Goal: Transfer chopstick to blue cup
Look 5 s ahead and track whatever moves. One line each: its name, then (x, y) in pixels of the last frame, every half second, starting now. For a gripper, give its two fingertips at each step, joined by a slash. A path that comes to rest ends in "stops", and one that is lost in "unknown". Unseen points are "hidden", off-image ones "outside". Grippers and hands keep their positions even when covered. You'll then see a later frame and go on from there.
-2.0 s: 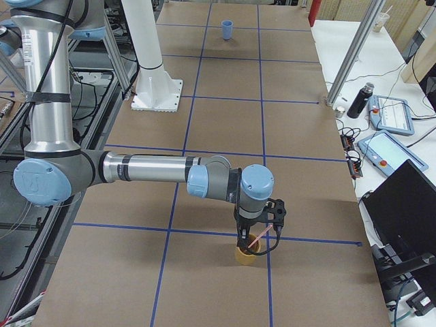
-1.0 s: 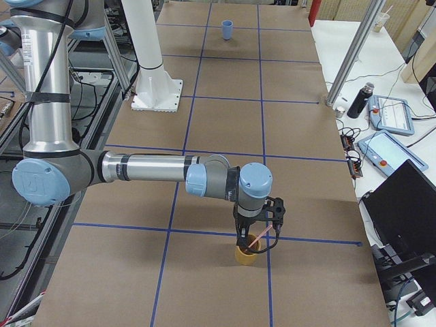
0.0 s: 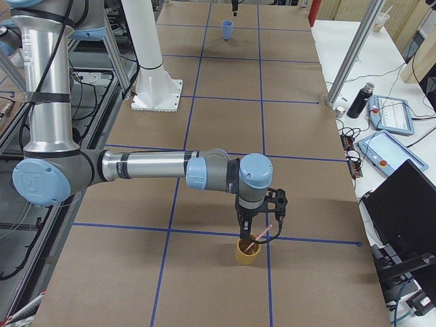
blue cup: (227, 29) (227, 29) (227, 29) (227, 29) (232, 30) (239, 30) (247, 32) (262, 47) (257, 71) (252, 89) (251, 91)
robot's left gripper: (234, 14)/(235, 19) (227, 20)/(228, 25) (225, 21)/(226, 26) (226, 23)/(227, 28) (227, 27)/(227, 28) (227, 25)/(227, 26) (246, 28)/(246, 28) (260, 42)/(260, 42) (255, 73)/(255, 73) (249, 85)/(249, 85) (248, 86)/(249, 87)
robot's right gripper: (246, 209)/(244, 234) (245, 209)/(243, 234) (245, 208)/(243, 233) (245, 207)/(243, 232) (245, 207)/(243, 232) (246, 205)/(244, 230) (247, 199)/(245, 223) (247, 197)/(246, 222) stops

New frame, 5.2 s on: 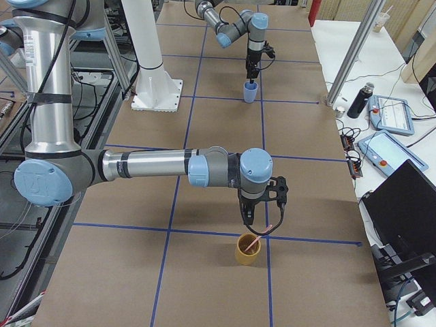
pink chopstick: (256, 241) (256, 241) (256, 241) (256, 241) (256, 241) (256, 241) (256, 242) (255, 244) (262, 239) (269, 232) (277, 204)
robot's left gripper: (248, 81)/(251, 85) (251, 65)/(257, 72) (256, 54)/(260, 61) (256, 53)/(260, 60) (252, 48)/(257, 54) stops
robot's right gripper: (248, 195)/(248, 219) (248, 195)/(248, 220) (242, 209)/(247, 233) (247, 214)/(261, 235) (253, 226)/(269, 244) (257, 224)/(270, 238) (265, 227)/(269, 232) (266, 229)/(268, 231) (268, 227)/(269, 229) (275, 220)/(277, 223) (290, 199)/(292, 201)

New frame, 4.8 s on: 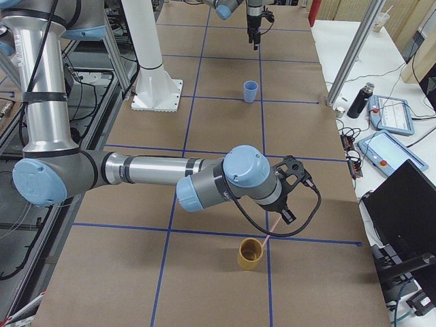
pink chopstick: (272, 229) (283, 172) (293, 117) (280, 98) (268, 79) (259, 72) (255, 76) (254, 81) (258, 82) hidden hidden
robot's left gripper: (251, 46)/(255, 52) (252, 44)/(256, 51) (266, 24)/(269, 30) outside/(278, 6) outside/(276, 0) outside/(275, 1) outside/(275, 1) outside/(275, 2) outside/(275, 2) outside/(273, 2) outside/(265, 6)
robot's right gripper: (284, 210)/(286, 213) (303, 168)/(304, 170) (309, 101)/(310, 103) (290, 59)/(290, 61) (277, 52)/(277, 54) (271, 60)/(271, 62) (265, 66)/(265, 67) (260, 68)/(261, 71) (258, 69)/(262, 81) (265, 99)/(272, 114) (261, 172)/(271, 192)

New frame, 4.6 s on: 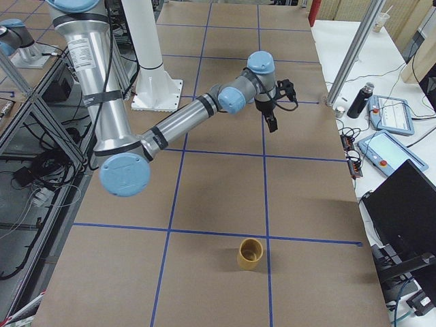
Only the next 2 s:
robot's left gripper: outside/(271, 3) (262, 0)/(262, 7) outside/(254, 6) outside outside
robot's right gripper: (265, 116)/(273, 132) (254, 190)/(263, 212) (234, 221)/(240, 245) (232, 226)/(236, 252) (231, 225)/(234, 251)

